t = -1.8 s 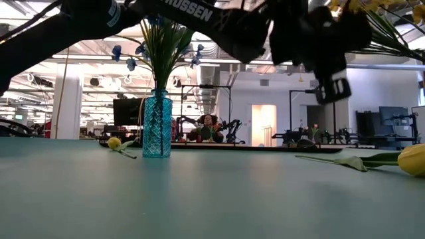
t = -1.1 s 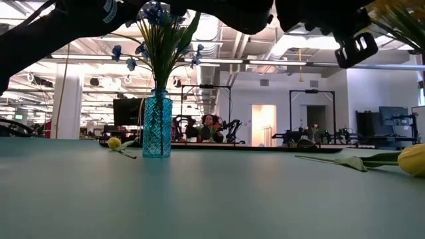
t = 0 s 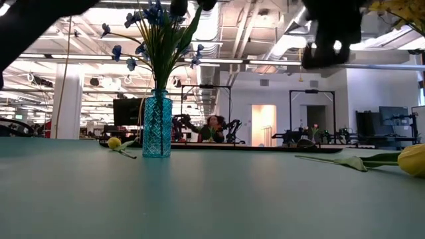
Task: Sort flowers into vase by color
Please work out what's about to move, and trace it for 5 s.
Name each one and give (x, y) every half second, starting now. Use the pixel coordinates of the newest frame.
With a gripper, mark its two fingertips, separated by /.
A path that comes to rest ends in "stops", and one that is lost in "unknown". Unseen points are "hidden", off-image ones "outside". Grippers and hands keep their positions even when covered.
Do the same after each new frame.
yellow tulip: (388, 161) (388, 161) (388, 161) (388, 161) (388, 161) (388, 161) (388, 161) (388, 161) (382, 161) (328, 138) (287, 60)
robot's left gripper: (357, 40)/(357, 40) (342, 98)/(342, 98) (317, 113)/(317, 113) (200, 47)/(200, 47) (108, 31)/(108, 31) (109, 22)/(103, 22) (108, 10)/(92, 6) (105, 10)/(87, 2) (101, 9)/outside stops
robot's right gripper: outside outside outside (304, 8)/(305, 11) (287, 80)/(290, 83) (289, 118)/(297, 121) (304, 149)/(321, 152) (314, 164)/(331, 165) (320, 169)/(327, 169) (270, 140)/(270, 140) (237, 40)/(237, 40)

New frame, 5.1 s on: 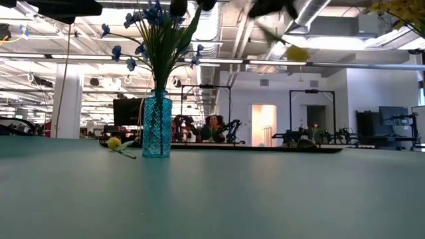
yellow tulip: (282, 42) (337, 15) hidden hidden hidden hidden (320, 24) (336, 22) (326, 23) (312, 39) (303, 42)
robot's left gripper: (101, 10)/outside (107, 12)/(89, 4) (154, 26)/(151, 26) (181, 53)/(185, 45) (218, 16)/outside outside outside outside (320, 1)/outside outside outside
robot's right gripper: (244, 22)/(245, 22) outside outside outside outside outside outside outside outside outside outside

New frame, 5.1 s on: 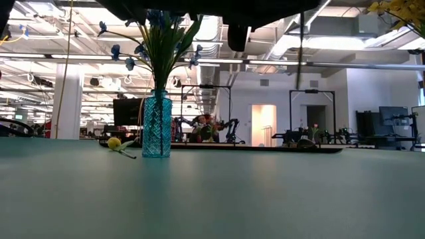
yellow tulip: (301, 41) (290, 35) (313, 11) (296, 25) (288, 33) (289, 34) (291, 33) hidden hidden hidden hidden
robot's left gripper: outside outside outside outside outside outside outside (291, 0)/(304, 3) outside/(298, 4) (288, 11)/(300, 18) outside/(311, 2)

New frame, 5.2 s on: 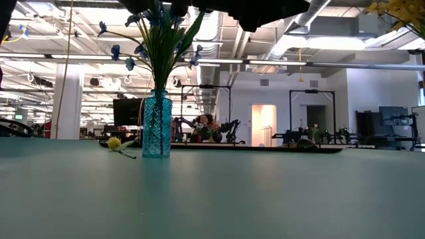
robot's left gripper: outside/(310, 7) outside/(309, 8) (299, 0)/(309, 8) (299, 0)/(309, 8) (299, 4)/(309, 12) (299, 4)/(309, 12) (299, 4)/(308, 13) (298, 8)/(307, 16) (298, 8)/(307, 17) (298, 8)/(307, 17) outside/(305, 9)

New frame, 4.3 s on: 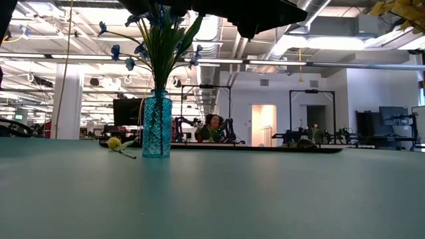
yellow tulip: (120, 147) (120, 147) (120, 147) (120, 147) (120, 147) (120, 147) (120, 147) (121, 147) (130, 137) (152, 113) (173, 88)
robot's left gripper: (298, 8)/(307, 17) (298, 8)/(307, 17) outside outside (145, 20)/(156, 14) (138, 82)/(149, 81) (112, 114)/(125, 116) (119, 125)/(133, 129) (111, 153)/(128, 156) (124, 157)/(125, 157) (171, 124)/(171, 124)

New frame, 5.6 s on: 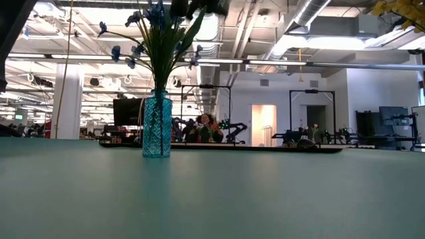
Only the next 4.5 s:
robot's left gripper: (224, 19)/(224, 19) outside outside outside outside outside outside outside outside outside
robot's right gripper: outside outside outside (359, 9)/(359, 9) (363, 16)/(363, 18) stops

